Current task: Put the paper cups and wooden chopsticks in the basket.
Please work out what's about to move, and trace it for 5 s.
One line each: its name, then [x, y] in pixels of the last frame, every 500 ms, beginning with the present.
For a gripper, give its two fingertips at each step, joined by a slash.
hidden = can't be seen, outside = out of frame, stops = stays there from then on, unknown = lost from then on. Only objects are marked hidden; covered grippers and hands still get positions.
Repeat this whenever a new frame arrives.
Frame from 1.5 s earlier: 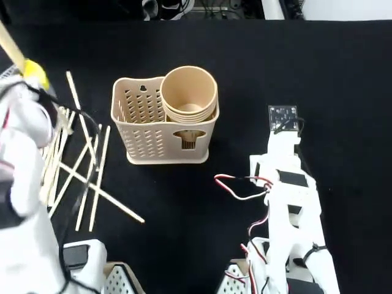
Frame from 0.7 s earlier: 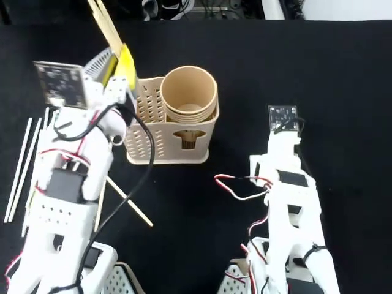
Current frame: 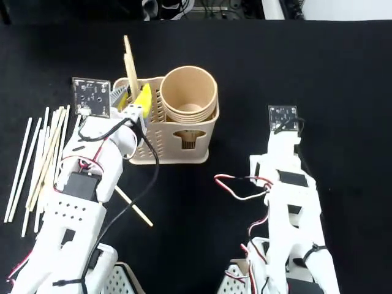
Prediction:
bundle of wooden chopsticks: [133, 83] [134, 91] [136, 99] [136, 101] [136, 101] [143, 103] [153, 105] stops
wooden chopstick: [115, 186] [115, 186] [115, 186] [116, 185] [122, 175] [127, 163] stops
wooden chopstick: [105, 179] [105, 179] [105, 179] [105, 179] [99, 173] [93, 155] [102, 135] [116, 126] stops
wooden chopstick: [89, 178] [89, 178] [89, 178] [89, 178] [90, 181] [93, 186] stops
wooden chopstick: [89, 131] [89, 131] [89, 131] [89, 131] [84, 131] [79, 118] [73, 98] [59, 100] [92, 110] [125, 120] [144, 126]
left gripper: [127, 86]/[148, 84] [101, 111]/[122, 109] [74, 137]/[97, 133] [69, 150]/[89, 150] [70, 149]/[84, 150] [76, 120]/[82, 118] [67, 90]/[76, 88] [45, 85]/[57, 82] [70, 89]/[88, 88] [95, 94]/[119, 94] [62, 109]/[88, 106]

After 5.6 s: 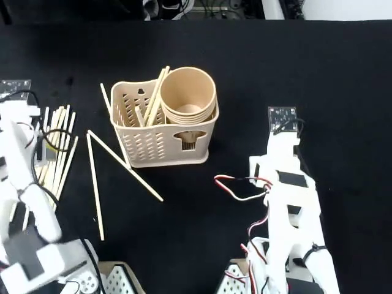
wooden chopstick: [143, 126] [143, 126] [129, 120] [127, 114] stops
pair of wooden chopsticks: [48, 159] [46, 157] [38, 140] [21, 113] [4, 102] [51, 86] [114, 68] [132, 101] [130, 113] stops
wooden chopstick: [58, 159] [48, 159] [40, 143] [28, 121] [5, 119] [58, 95] [130, 65] [141, 85] [138, 93] [139, 93] [137, 90]
wooden chopstick: [47, 160] [44, 159] [41, 147] [64, 163] [81, 175] [84, 177] stops
wooden chopstick: [44, 162] [44, 159] [40, 143] [47, 153] [47, 161] stops
left gripper: [24, 149]/[51, 146] [40, 160]/[52, 162] [36, 142]/[46, 143] [18, 134]/[28, 133] [3, 138]/[9, 132] [51, 119]/[58, 114] [114, 93]/[125, 91] [132, 97]/[153, 96] [131, 105]/[157, 104] [126, 113]/[154, 111] [127, 110]/[145, 109]

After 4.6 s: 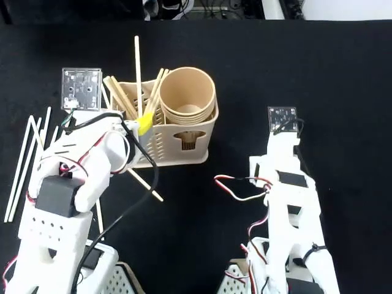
wooden chopstick: [139, 93] [136, 89] [130, 74] [105, 62] [115, 66] [124, 75] [130, 85] [136, 95] [137, 97] [137, 97] [121, 80]
left gripper: [125, 115]/[153, 112] [127, 109]/[143, 108] [121, 101]/[129, 100] [102, 82]/[112, 81] [112, 89]/[121, 87] [115, 96]/[123, 95] [114, 103]/[121, 101] [113, 109]/[120, 108] [119, 102]/[128, 102] [127, 93]/[139, 92] [115, 74]/[128, 74]

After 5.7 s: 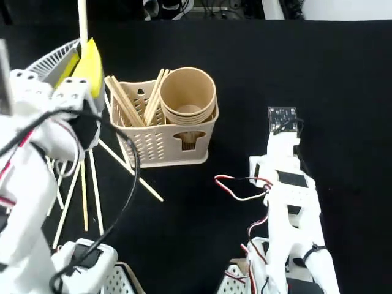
wooden chopstick: [84, 40] [99, 52] [115, 64] [114, 63] [112, 62] [127, 101] [124, 126] stops
wooden chopstick: [39, 159] [39, 159] [39, 159] [39, 159] [39, 159] [39, 159] [39, 159] [40, 156] [42, 149] [44, 143] hidden
wooden chopstick: [56, 157] [56, 157] [56, 157] [56, 157] [56, 157] [56, 157] [56, 157] [52, 156] [46, 155] [40, 154] [43, 183]
wooden chopstick: [48, 162] [48, 162] [48, 162] [48, 162] [48, 162] [48, 162] [48, 162] [47, 159] [45, 155] [43, 150] [44, 155]
left gripper: [80, 39]/[92, 38] [97, 56]/[107, 55] [115, 74]/[123, 72] [113, 69]/[121, 67] [110, 64]/[119, 62] [102, 72]/[126, 66] [55, 101]/[84, 97] [32, 124]/[57, 121] [36, 133]/[54, 132] [40, 143]/[50, 143] [22, 138]/[28, 136]

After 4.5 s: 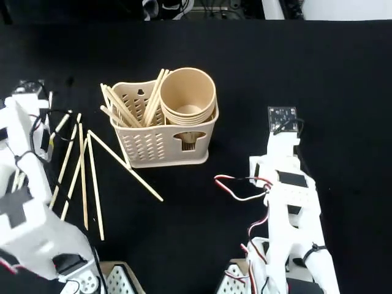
wooden chopstick: [44, 143] hidden hidden hidden [129, 73] [130, 104] [130, 111] stops
wooden chopstick: [40, 154] [43, 183] [46, 212] [45, 220] stops
wooden chopstick: [43, 150] [44, 155] [45, 161] stops
left gripper: [40, 143]/[50, 143] [22, 138]/[28, 136] [4, 133]/[6, 128] outside [131, 94]/[140, 92] [135, 100]/[155, 100] [96, 132]/[120, 134] [48, 170]/[71, 173] [45, 160]/[66, 161] [41, 150]/[61, 149] [38, 140]/[56, 137]

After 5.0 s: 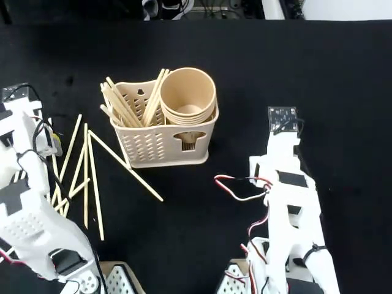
wooden chopstick: [44, 159] [35, 142] [25, 124] [16, 105] [48, 99] [92, 114] [71, 169] [63, 181] stops
left gripper: [38, 140]/[56, 137] [29, 129]/[44, 126] [21, 119]/[31, 116] [9, 97]/[17, 95] [33, 80]/[43, 77] [80, 74]/[90, 71] [85, 72]/[91, 70] [27, 119]/[37, 116] [11, 153]/[25, 153] [3, 165]/[14, 164] [0, 163]/[3, 158]

